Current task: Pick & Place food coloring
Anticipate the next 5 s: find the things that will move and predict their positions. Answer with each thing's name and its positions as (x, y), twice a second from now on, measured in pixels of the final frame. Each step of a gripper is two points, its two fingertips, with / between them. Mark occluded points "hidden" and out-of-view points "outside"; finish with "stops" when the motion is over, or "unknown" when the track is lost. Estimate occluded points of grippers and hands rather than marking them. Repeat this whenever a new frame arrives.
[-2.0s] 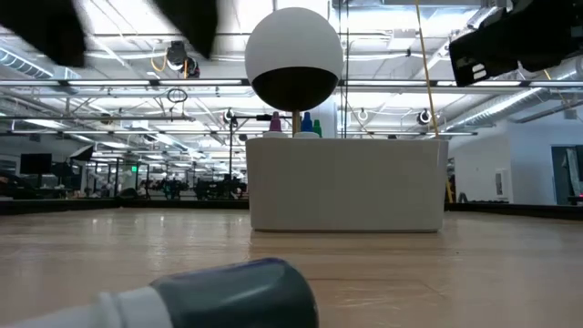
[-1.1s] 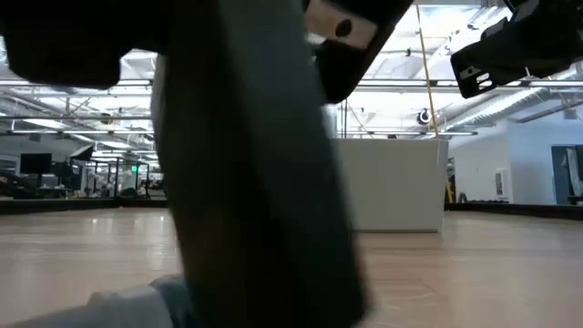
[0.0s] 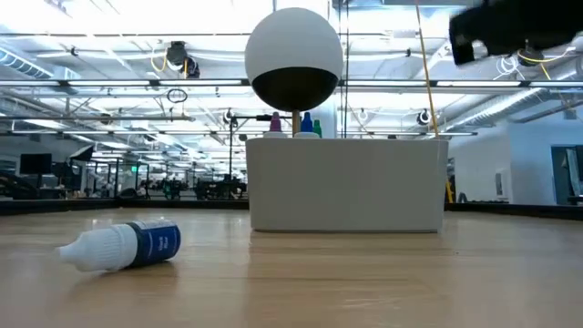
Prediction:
blue food coloring bottle with white cap: (123, 246) (126, 246) (129, 247) (132, 247) (151, 248) (169, 249) (182, 249) hidden hidden hidden hidden
robot's left gripper: outside outside (15, 17)/outside (16, 17)/outside (16, 17)/outside (15, 17)/outside (21, 19)/outside outside outside outside outside
robot's right gripper: (463, 34)/(463, 34) (329, 18)/(325, 20) (217, 151)/(189, 145) (195, 203)/(169, 180) (147, 255)/(124, 222) (161, 321)/(141, 297) (170, 324)/(160, 311) outside outside stops

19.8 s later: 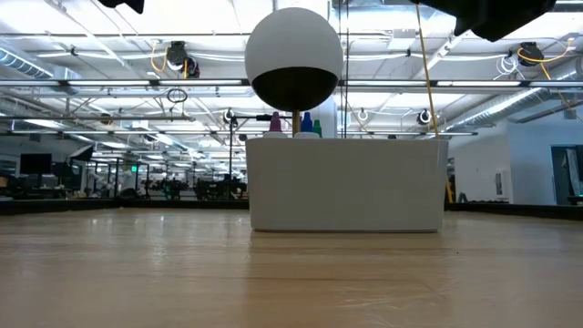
robot's right gripper: outside outside outside outside outside outside outside outside (294, 1)/outside (289, 13)/outside (293, 15)/(290, 3)

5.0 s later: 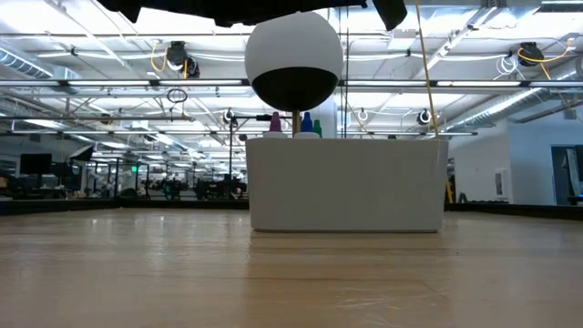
robot's right gripper: (293, 15)/(290, 3) (300, 6)/outside outside (293, 0)/outside outside outside (294, 6)/outside (294, 8)/outside (294, 9)/(292, 2) (294, 6)/outside (294, 6)/outside

